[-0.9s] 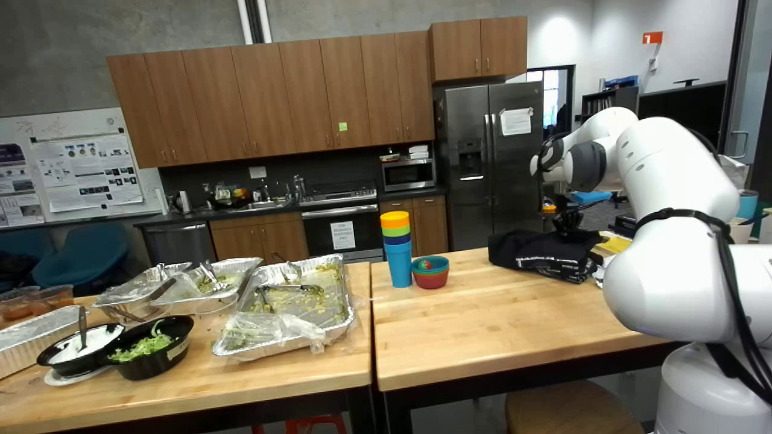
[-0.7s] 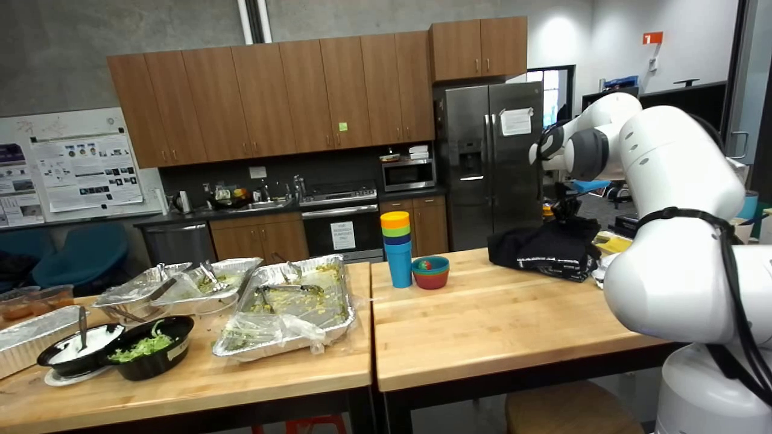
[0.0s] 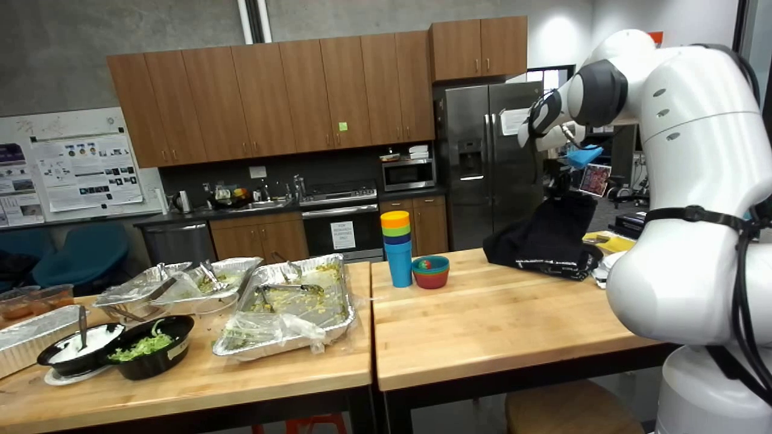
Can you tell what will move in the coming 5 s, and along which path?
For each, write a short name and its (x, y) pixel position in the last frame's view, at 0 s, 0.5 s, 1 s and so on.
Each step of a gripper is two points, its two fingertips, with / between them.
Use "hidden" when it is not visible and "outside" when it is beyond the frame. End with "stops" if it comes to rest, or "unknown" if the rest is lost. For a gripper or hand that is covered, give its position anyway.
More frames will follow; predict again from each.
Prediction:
black garment with white print: (550, 240) (547, 240) (545, 241) (546, 244) (547, 243) (548, 243) (546, 248) (545, 251) (546, 253) (548, 253) (557, 262)
gripper: (563, 204)/(562, 205) (548, 204)/(546, 206) (554, 203)/(551, 204) (558, 207)/(555, 208) (574, 204)/(559, 209) (580, 181)/(556, 189) (567, 186)/(542, 194) (561, 210)/(535, 217) (558, 246)/(547, 250) (553, 247)/(549, 249) (568, 257)/(566, 258)

